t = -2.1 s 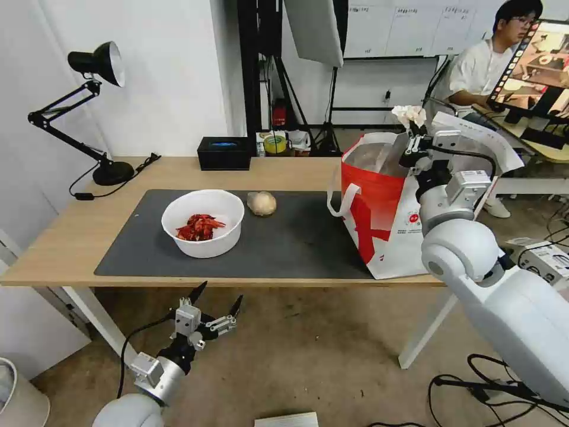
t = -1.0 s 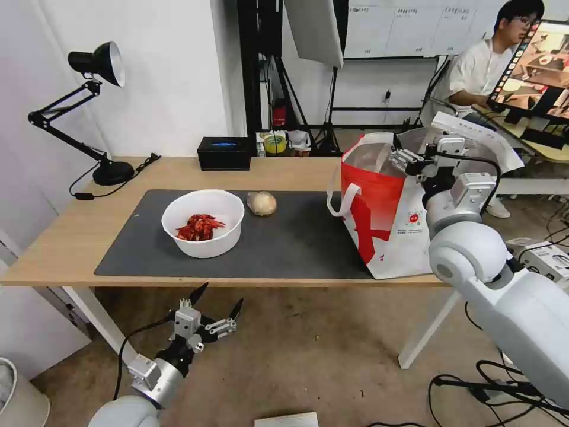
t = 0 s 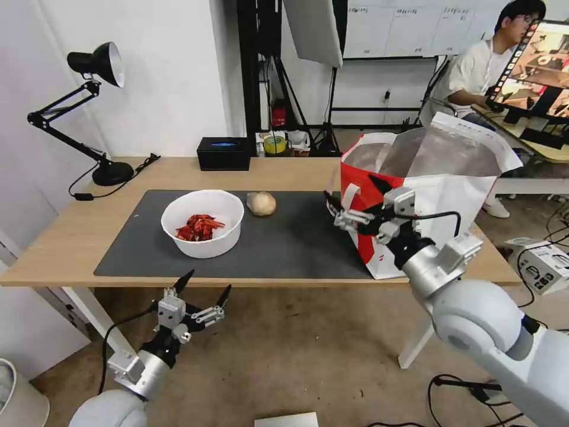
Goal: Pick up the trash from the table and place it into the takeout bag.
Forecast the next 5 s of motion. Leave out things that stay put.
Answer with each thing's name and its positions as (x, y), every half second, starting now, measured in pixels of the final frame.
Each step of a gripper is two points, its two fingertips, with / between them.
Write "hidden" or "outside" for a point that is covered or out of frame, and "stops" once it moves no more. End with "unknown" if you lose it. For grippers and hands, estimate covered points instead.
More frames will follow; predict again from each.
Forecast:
robot's left gripper: (192, 273)/(230, 287) (185, 277)/(225, 291) (186, 280)/(225, 293) (185, 283)/(225, 296) (185, 287)/(224, 300) (184, 289)/(224, 302) (185, 288)/(224, 302) (190, 285)/(228, 299) (188, 284)/(225, 297) (182, 285)/(220, 298) (179, 286)/(217, 298)
robot's right gripper: (368, 178)/(326, 195) (357, 221)/(319, 237) (363, 250)/(325, 261) (365, 273)/(327, 279) (362, 277)/(325, 284) (361, 273)/(323, 280) (357, 245)/(318, 254) (349, 217)/(311, 226) (333, 206)/(297, 215) (308, 190)/(275, 196) (294, 189)/(262, 191)

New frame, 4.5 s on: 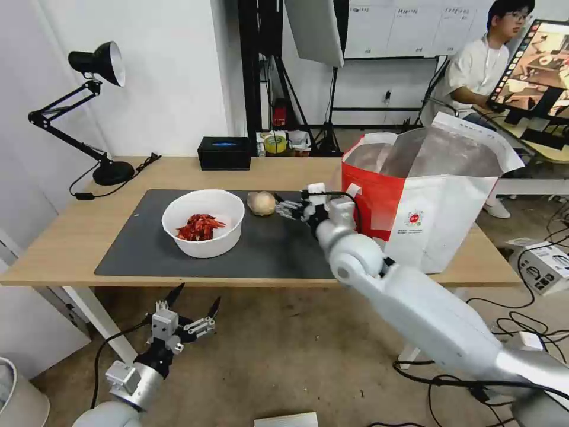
plastic-wrapped bun: (261, 203) (261, 203) (261, 203) (261, 203) (261, 203) (261, 203) (261, 203) (259, 201) (267, 193) (277, 183) (317, 147)
robot's right gripper: (308, 190)/(275, 196) (294, 189)/(262, 191) (288, 185)/(258, 187) (280, 187)/(251, 190) (279, 192)/(250, 197) (279, 198)/(250, 203) (278, 200)/(250, 206) (269, 204)/(254, 207) (268, 200)/(265, 201) (276, 197)/(273, 198) (301, 145)/(298, 145)

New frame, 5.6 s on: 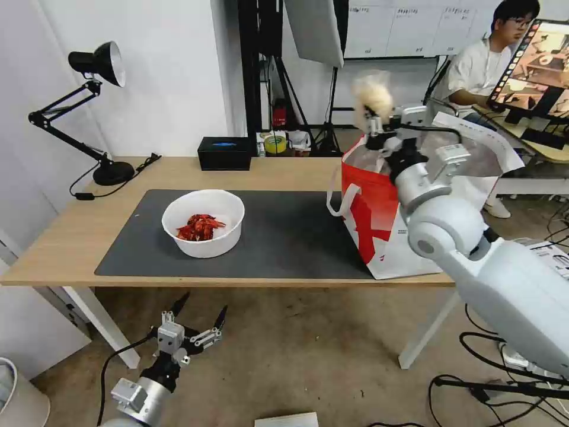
plastic-wrapped bun: (373, 98) (406, 111) (415, 111) hidden hidden hidden hidden hidden hidden hidden hidden
robot's right gripper: (370, 102)/(367, 103) (404, 118)/(401, 119) (419, 121)/(402, 121) (436, 124)/(392, 124) (408, 124)/(363, 125) (346, 170)/(309, 186) (344, 220)/(309, 239) (350, 260)/(313, 275) (372, 267)/(333, 275) (370, 279)/(331, 286) (368, 283)/(329, 290)

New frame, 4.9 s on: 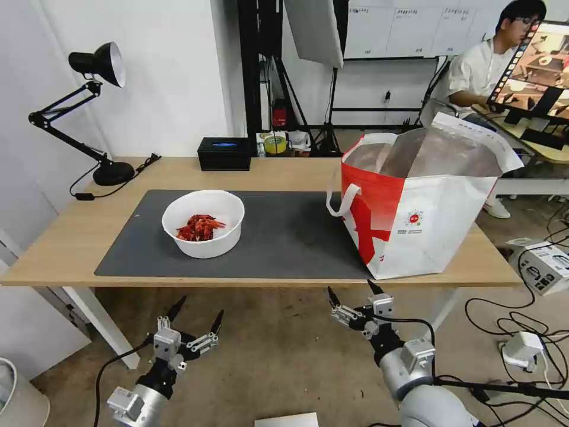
robot's left gripper: (184, 299)/(223, 312) (184, 299)/(223, 311) (168, 271)/(208, 281) (154, 230)/(194, 236) (141, 219)/(177, 219) (143, 227)/(176, 225) (150, 223)/(180, 218) (155, 223)/(185, 217) (159, 227)/(186, 222) (169, 226)/(179, 225) (178, 220)/(178, 220)

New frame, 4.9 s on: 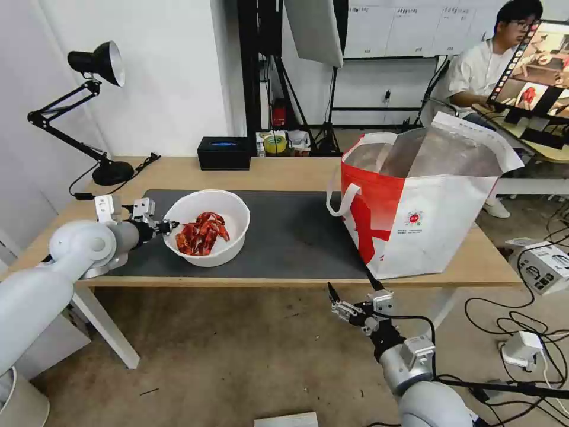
white bowl of crayfish shells: (206, 228) (212, 202) (252, 153) (294, 119) (345, 108) (378, 113) (392, 119) (402, 128) (398, 154) (386, 182) hidden
robot's left gripper: (177, 223)/(178, 223) (181, 192)/(181, 192) (217, 142)/(217, 142) (246, 107)/(246, 107) (308, 98)/(309, 98) (331, 105)/(331, 105) (347, 114)/(347, 114) (358, 113)/(358, 113) (363, 137)/(363, 137) (360, 145)/(373, 149) (294, 128)/(331, 136)

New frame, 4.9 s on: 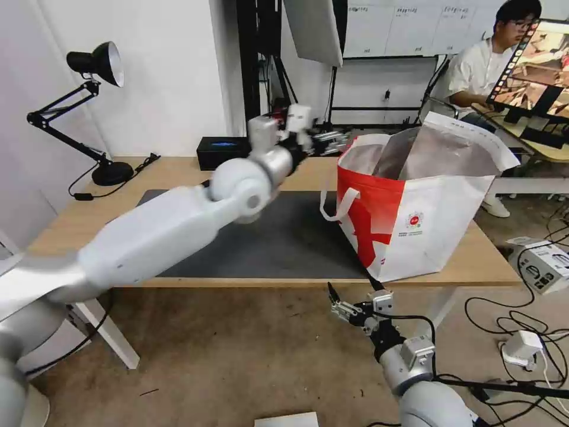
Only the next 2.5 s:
robot's left gripper: (311, 122)/(348, 129) (228, 165)/(261, 174) (185, 195)/(219, 207) (164, 211)/(200, 220) (134, 253)/(173, 257) (126, 281)/(166, 282)

